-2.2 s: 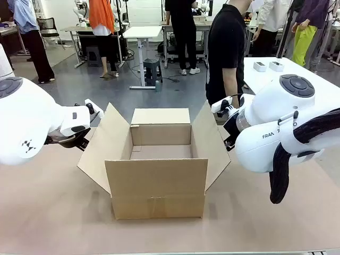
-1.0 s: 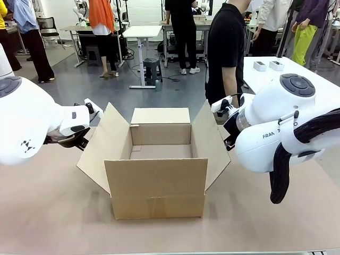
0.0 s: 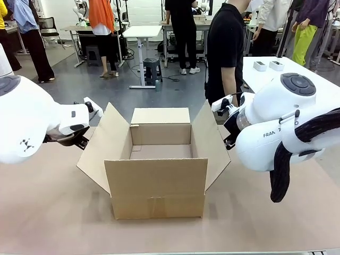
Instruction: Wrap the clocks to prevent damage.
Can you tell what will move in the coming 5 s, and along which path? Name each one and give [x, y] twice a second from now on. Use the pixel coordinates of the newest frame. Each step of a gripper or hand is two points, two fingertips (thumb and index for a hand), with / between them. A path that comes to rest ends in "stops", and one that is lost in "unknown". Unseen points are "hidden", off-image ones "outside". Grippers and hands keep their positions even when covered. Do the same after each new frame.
small white clock: [260, 66] hidden hidden [260, 66] [260, 66] [260, 66] hidden hidden hidden [286, 78] [286, 79]
hand on the left: outside outside [262, 64]/[266, 67] outside [285, 64]/[290, 64] [296, 66]/[301, 66] [304, 76]/[310, 77] [292, 76]/[297, 79] [288, 77]/[291, 80] [286, 79]/[290, 81] [291, 83]/[296, 85]
hand on the right: outside outside [251, 60]/[256, 60] [256, 63]/[264, 62] [256, 64]/[265, 63] [256, 64]/[265, 63] outside [280, 74]/[292, 71] [281, 75]/[292, 73] [281, 74]/[291, 73] [279, 68]/[287, 65]
robot's left gripper: [100, 156]/[83, 145] [60, 119]/[43, 105] [48, 109]/[32, 94] [44, 115]/[36, 99] [21, 108]/[36, 94] [26, 97]/[40, 87] [29, 94]/[35, 89] [28, 93]/[29, 92] [26, 94]/[27, 93] stops
robot's right gripper: [234, 141]/[216, 153] [264, 101]/[244, 115] [274, 85]/[252, 100] [261, 95]/[249, 105] [278, 85]/[288, 88] [277, 82]/[290, 91] [275, 92]/[284, 98] [280, 94]/[281, 95] stops

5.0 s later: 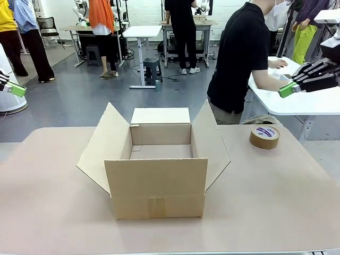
clear bubble wrap: [311, 95] [313, 93] [316, 91] [314, 77] [303, 68] [293, 72] [289, 79] [283, 81] [280, 82] [281, 83] [283, 84]
hand on the left: [291, 83]/[296, 85] [313, 86]/[318, 88] [336, 89]/[339, 92] [335, 79]/[339, 82] [327, 72]/[330, 76] [314, 77]/[317, 82] [301, 87]/[304, 91] [279, 92]/[283, 94] [271, 95]/[275, 96] [271, 95]/[276, 96] outside
hand on the right: [279, 68]/[287, 65] [290, 67]/[297, 67] [301, 67]/[308, 68] [299, 63]/[304, 61] [290, 59]/[295, 55] [280, 64]/[284, 61] [270, 69]/[274, 68] [253, 72]/[257, 70] [247, 73]/[251, 72] outside outside
robot's left gripper: [24, 93]/[24, 93] [36, 92]/[36, 92] [54, 99]/[54, 99] [84, 103]/[84, 102] [89, 107]/[89, 107] [88, 106]/[88, 106] [98, 116]/[98, 116] [109, 125]/[109, 125] [107, 131]/[106, 131] [101, 141]/[101, 141] [105, 149]/[104, 149]
robot's right gripper: [280, 95]/[280, 95] [235, 79]/[235, 79] [194, 93]/[194, 93] [196, 113]/[196, 113] [198, 120]/[198, 120] [198, 121]/[197, 121] [197, 129]/[197, 129] [199, 132]/[199, 132] [213, 136]/[213, 136] [223, 147]/[222, 147] [223, 158]/[223, 158]

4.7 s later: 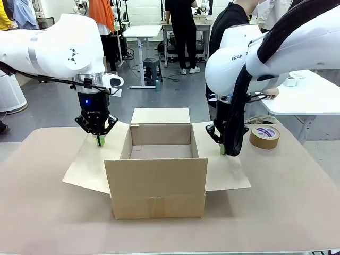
clear bubble wrap: [282, 83] [284, 84] [285, 84] [285, 84] hidden hidden hidden hidden hidden hidden [290, 82]
hand on the left: [271, 95]/[276, 96] outside outside [325, 88]/[329, 91] [316, 88]/[320, 92] [300, 89]/[305, 92] [289, 92]/[295, 95] [290, 92]/[297, 95] [295, 91]/[302, 94] outside outside
hand on the right: outside outside outside outside outside [295, 85]/[304, 87] [288, 85]/[295, 87] [289, 85]/[297, 87] [293, 84]/[303, 87] outside outside
robot's left gripper: [101, 144]/[101, 144] [105, 151]/[105, 151] [105, 156]/[105, 156] stops
robot's right gripper: [224, 152]/[223, 152] [223, 161]/[222, 161] stops

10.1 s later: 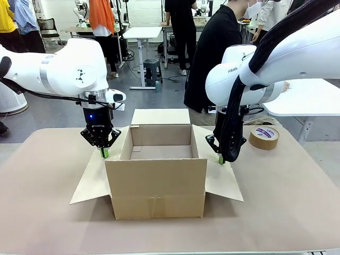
small white clock: hidden hidden hidden hidden hidden hidden [184, 86] [159, 100] [152, 132] [152, 153] [152, 154]
small white clock: hidden hidden hidden hidden hidden hidden hidden [180, 99] [173, 131] [172, 153] [172, 154]
clear bubble wrap: hidden hidden hidden hidden hidden hidden [193, 82] [169, 96] [162, 127] [161, 149] [161, 150]
hand on the left: [283, 86]/[287, 88] [283, 86]/[287, 88] [283, 86]/[287, 88] [255, 84]/[260, 87] [227, 82]/[232, 87] [206, 76]/[204, 83] [182, 73]/[174, 83] [157, 86]/[148, 97] [150, 120]/[139, 131] [150, 145]/[138, 156] [146, 139]/[134, 151]
hand on the right: outside outside outside outside outside outside outside [180, 81]/[191, 91] [174, 114]/[185, 126] [171, 138]/[185, 150] [175, 133]/[188, 144]

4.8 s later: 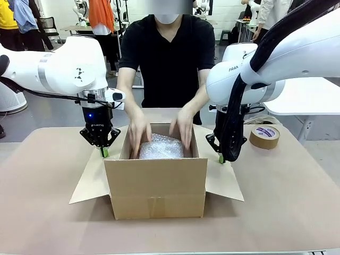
hand on the left: [150, 141]/[136, 155] [140, 135]/[131, 145] [130, 128]/[126, 134] [129, 124]/[127, 130] [133, 122]/[131, 129] [139, 117]/[137, 123] [148, 124]/[142, 128] [149, 132]/[139, 142] [150, 140]/[136, 155] [150, 146]/[136, 161] [151, 150]/[136, 164]
hand on the right: [171, 135]/[186, 148] [181, 129]/[191, 139] [190, 123]/[196, 130] [192, 117]/[195, 124] [186, 109]/[189, 119] [177, 108]/[182, 114] [164, 123]/[168, 124] [165, 124]/[167, 127] [167, 124]/[166, 130] [177, 119]/[177, 125] [189, 118]/[190, 125]
robot's left gripper: [105, 156]/[105, 156] [105, 156]/[105, 156] [105, 152]/[105, 152] [75, 128]/[75, 128] [51, 124]/[51, 124] [53, 135]/[53, 135] [53, 138]/[53, 138] stops
robot's right gripper: [222, 162]/[222, 162] [222, 162]/[222, 162] [225, 157]/[225, 157] [262, 137]/[262, 137] [297, 128]/[297, 128] [300, 141]/[300, 141] stops

